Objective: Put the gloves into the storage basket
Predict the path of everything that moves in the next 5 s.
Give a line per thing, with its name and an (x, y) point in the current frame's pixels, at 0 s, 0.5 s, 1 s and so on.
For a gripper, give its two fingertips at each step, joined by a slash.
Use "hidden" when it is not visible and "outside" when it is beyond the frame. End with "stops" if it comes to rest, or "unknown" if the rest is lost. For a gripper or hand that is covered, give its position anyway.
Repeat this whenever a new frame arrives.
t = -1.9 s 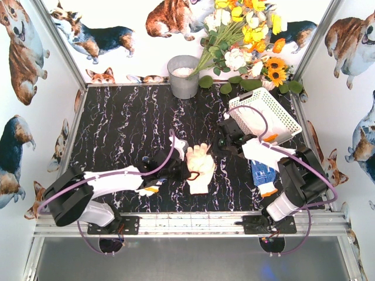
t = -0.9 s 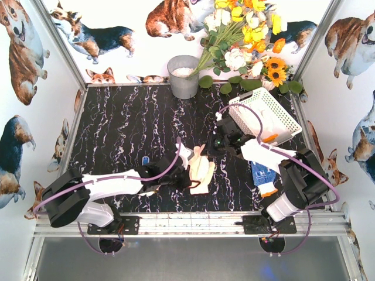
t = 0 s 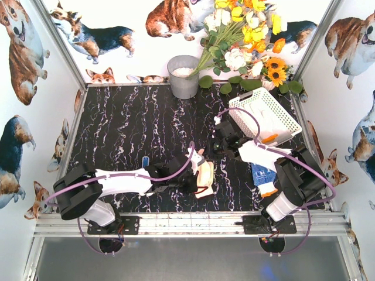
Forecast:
robot's left gripper: (199, 190)/(199, 190) (199, 189)/(199, 189) (201, 191)/(201, 191) (201, 193)/(201, 193) (202, 194)/(204, 195) (194, 187)/(204, 194) (183, 171)/(194, 175) (202, 167)/(208, 168) (203, 172)/(207, 174) (202, 173)/(206, 174) (201, 168)/(207, 170)
robot's right gripper: (201, 158)/(202, 158) (201, 155)/(201, 155) (201, 157)/(202, 158) (202, 158)/(202, 158) (201, 158)/(202, 158) (201, 155)/(207, 155) (209, 151)/(216, 152) (213, 177)/(220, 179) (212, 187)/(215, 188) (212, 190)/(213, 191) (210, 190)/(214, 191)

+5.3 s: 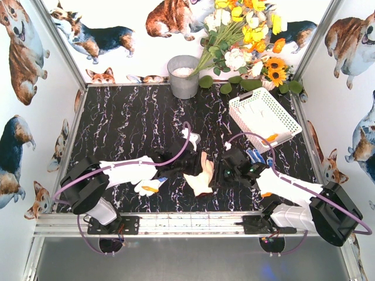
cream glove with dark red cuff: (199, 174) (198, 176) (195, 184) (193, 188) stops
robot's left gripper: (198, 167)/(203, 169) (192, 173)/(196, 174) (187, 186)/(191, 189) (183, 177)/(189, 179) (188, 175)/(192, 177) (187, 179)/(191, 181) (187, 179)/(191, 181) (185, 179)/(189, 181) (190, 171)/(194, 173) (193, 174)/(195, 174) (193, 174)/(195, 175)
robot's right gripper: (209, 186)/(213, 187) (208, 176)/(212, 177) (209, 172)/(213, 173) (201, 168)/(206, 170) (197, 170)/(201, 171) (195, 168)/(195, 168) (192, 167)/(192, 167) (192, 158)/(195, 159) (204, 175)/(208, 177) (202, 176)/(205, 177) (199, 174)/(201, 175)

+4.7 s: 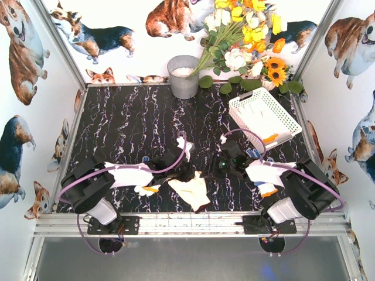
cream glove with dark red cuff: (190, 188) (190, 188) (190, 188) (190, 188) (190, 188) (190, 188) (190, 188) (188, 186) (186, 185) (185, 183) (185, 182)
robot's left gripper: (193, 174)/(195, 175) (193, 174)/(195, 175) (193, 174)/(194, 175) (192, 174)/(195, 175) (193, 180)/(196, 181) (190, 190)/(192, 191) (190, 190)/(192, 191) (187, 190)/(191, 192) (191, 191)/(199, 201) (189, 191)/(200, 206) (192, 186)/(203, 200)
robot's right gripper: (200, 176)/(204, 177) (199, 174)/(201, 175) (198, 171)/(200, 172) (200, 173)/(203, 174) (206, 197)/(211, 198) (208, 202)/(213, 205) (204, 204)/(208, 206) (206, 203)/(206, 204) (204, 200)/(205, 200) (200, 193)/(201, 193) (198, 188)/(198, 188)

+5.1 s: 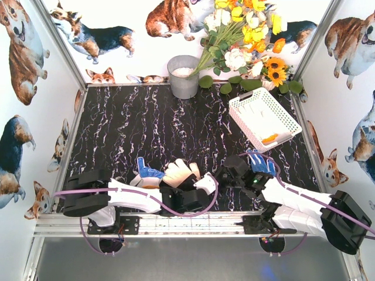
cream glove with dark red cuff: (185, 181) (185, 181) (185, 181) (185, 182) (186, 183) (186, 184) (190, 178) (201, 168) (213, 163) (226, 152) (237, 137)
robot's left gripper: (193, 186)/(202, 197) (195, 190)/(195, 190) (190, 193)/(190, 193) (191, 194)/(191, 194) (192, 196)/(192, 196) (192, 198)/(192, 198) (182, 185)/(197, 202) (154, 152)/(173, 159) (136, 141)/(156, 144) (136, 142)/(156, 146) (137, 144)/(157, 147)
robot's right gripper: (198, 187)/(198, 187) (200, 186)/(201, 187) (200, 175)/(207, 184) (191, 181)/(199, 190) (186, 186)/(193, 193) (186, 191)/(187, 191) (188, 188)/(188, 189) (200, 171)/(200, 171) (214, 163)/(214, 163) (230, 157)/(230, 157) (239, 142)/(240, 142)

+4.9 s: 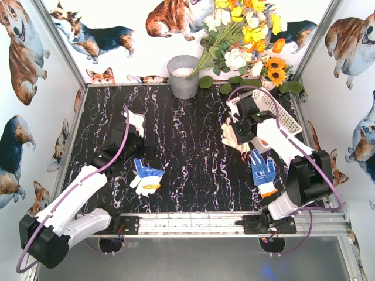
cream glove with dark red cuff: (236, 139) (245, 124) (248, 119) (248, 115) (251, 116) (254, 118) stops
robot's right gripper: (238, 143)/(239, 143) (248, 129)/(248, 129) (251, 124)/(251, 124) (251, 119)/(252, 119) (252, 119)/(253, 119) (254, 122)/(255, 122) (256, 125)/(256, 125) (255, 120)/(255, 120) (254, 119)/(254, 119) (253, 121)/(257, 121) (257, 119)/(265, 119)

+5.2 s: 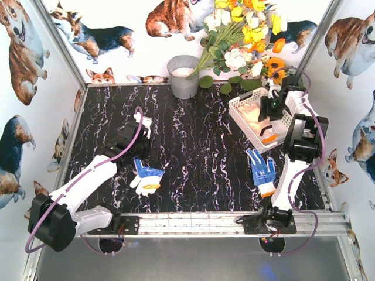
robot's left gripper: (140, 149)/(159, 153) (140, 149)/(160, 153) (141, 149)/(160, 152) (141, 149)/(160, 152) (141, 149)/(160, 152) (141, 148)/(160, 151) (141, 148)/(161, 151) (141, 148)/(161, 152) (141, 148)/(161, 152) (134, 158)/(154, 157) (142, 179)/(150, 177)
robot's right gripper: (259, 120)/(266, 120) (262, 128)/(269, 128) (268, 127)/(275, 127) (271, 136)/(274, 136) (270, 129)/(276, 130) (265, 124)/(268, 124) (264, 122)/(266, 123) (264, 113)/(266, 113) (260, 113)/(262, 113) (257, 104)/(265, 105) (252, 123)/(260, 126)

